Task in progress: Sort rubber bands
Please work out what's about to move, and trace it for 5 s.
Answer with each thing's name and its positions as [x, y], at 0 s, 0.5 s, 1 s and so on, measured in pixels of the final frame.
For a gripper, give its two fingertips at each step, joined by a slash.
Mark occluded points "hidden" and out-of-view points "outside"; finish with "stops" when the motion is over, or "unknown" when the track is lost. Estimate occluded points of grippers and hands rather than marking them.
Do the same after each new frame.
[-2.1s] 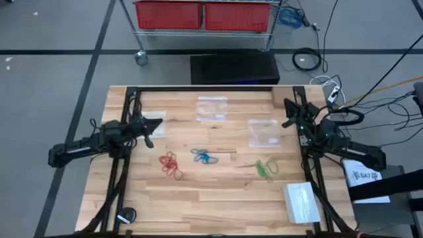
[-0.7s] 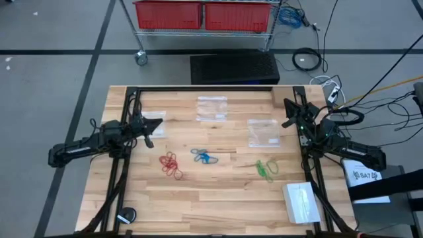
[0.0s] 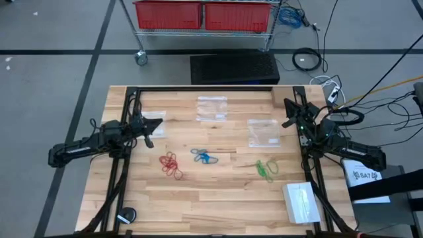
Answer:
robot's left gripper: [164, 120]/[164, 121] [165, 121]/[165, 122] [185, 119]/[185, 120] [203, 117]/[203, 118] [202, 119]/[202, 122] [204, 121]/[203, 125] [202, 122]/[202, 123] [201, 122]/[201, 122] [197, 122]/[196, 126] [197, 125]/[196, 129] [198, 124]/[198, 125]
robot's right gripper: [284, 98]/[284, 98] [284, 99]/[284, 99] [280, 102]/[280, 102] [280, 102]/[280, 102] [276, 106]/[277, 105] [275, 107]/[276, 106] [274, 108]/[275, 107] stops

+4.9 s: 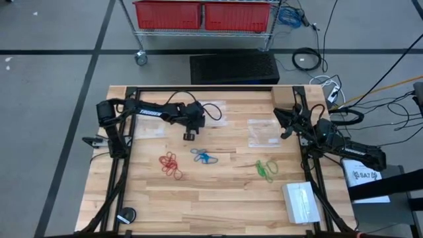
clear zip bag: [212, 113] [214, 114] [215, 116] [215, 116] [215, 116] [217, 116] [218, 116] [220, 117] [221, 117] stops
robot's left gripper: [197, 125]/[197, 126] [203, 120]/[203, 120] [205, 118]/[205, 118] [203, 126]/[203, 126] [202, 120]/[200, 125] [202, 122]/[200, 125] [204, 126]/[204, 126] [206, 125]/[206, 125] [214, 131]/[212, 135] [215, 131]/[213, 134] [218, 131]/[217, 131]
robot's right gripper: [273, 110]/[274, 108] [271, 113]/[272, 111] [254, 117]/[255, 115] [237, 120]/[239, 115] [237, 119]/[239, 113] [237, 119]/[239, 113] [236, 121]/[238, 115] [235, 132]/[236, 126] stops

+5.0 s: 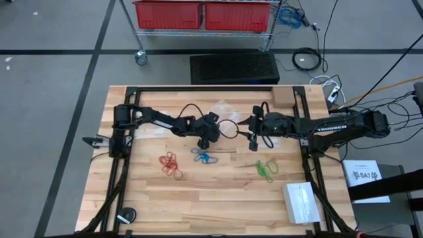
clear zip bag: [225, 116] [229, 118] [228, 118] [228, 119] [230, 121] [233, 123] [234, 124] [234, 124] [234, 124] [234, 124] [236, 121]
robot's left gripper: [218, 131]/[217, 131] [218, 127]/[218, 128] [219, 126]/[219, 126] [220, 125]/[220, 125] [211, 121]/[211, 121] [216, 124]/[215, 130] [219, 122]/[219, 129] [221, 126]/[221, 130] [223, 125]/[223, 129] [223, 130]/[223, 130] [224, 119]/[224, 119]
robot's right gripper: [236, 131]/[237, 124] [237, 133]/[238, 125] [228, 133]/[230, 125] [227, 122]/[227, 121] [228, 121]/[228, 121] [229, 125]/[229, 125] [231, 127]/[231, 127] [230, 129]/[230, 129] [231, 129]/[231, 129] [231, 130]/[231, 130] [233, 126]/[234, 120]

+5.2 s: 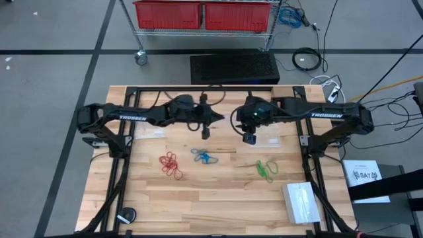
clear zip bag: [237, 119] [223, 119] [215, 120] stops
robot's left gripper: [224, 117]/[224, 117] [203, 116]/[203, 116] stops
robot's right gripper: [236, 126]/[237, 121] [228, 127]/[228, 123] [205, 119]/[206, 114] [203, 123]/[203, 119] [206, 121]/[206, 121] [209, 120]/[210, 115] [205, 122]/[206, 115] [204, 121]/[204, 120] [213, 122]/[213, 121] [231, 126]/[231, 125] [234, 127]/[234, 126]

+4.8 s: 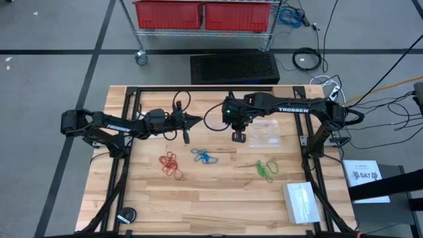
robot's left gripper: [203, 118]/[203, 118] [202, 118]/[202, 118] [203, 118]/[203, 118] [203, 119]/[203, 119] [203, 119]/[203, 119] [203, 118]/[203, 118] [203, 119]/[203, 119] [203, 120]/[203, 120] [203, 121]/[203, 121] [204, 121]/[204, 121] [209, 124]/[209, 124]
robot's right gripper: [234, 127]/[234, 126] [233, 125]/[234, 120] [216, 119]/[216, 118] [216, 117]/[216, 117] [215, 120]/[215, 120] [215, 122]/[215, 122] [213, 118]/[213, 118] [214, 124]/[214, 124] [209, 124]/[209, 124] [208, 123]/[209, 120] [209, 126]/[209, 126]

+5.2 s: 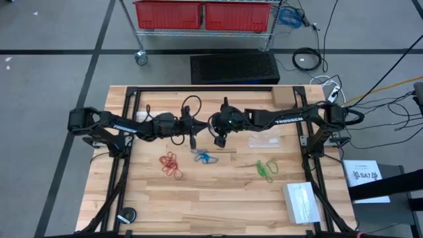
green rubber band: [272, 167] [272, 167] [272, 167] [272, 167] [272, 167] [272, 167] [272, 167] [265, 159] [242, 132] [225, 112] [219, 113]
robot's right gripper: [209, 127]/[209, 127] [210, 130]/[212, 124] [218, 129]/[220, 122] [251, 147]/[255, 140] [271, 166]/[276, 159] [271, 167]/[278, 160] [266, 168]/[274, 162] [269, 166]/[269, 165] [241, 146]/[241, 146] [226, 111]/[226, 111] [222, 113]/[222, 113]

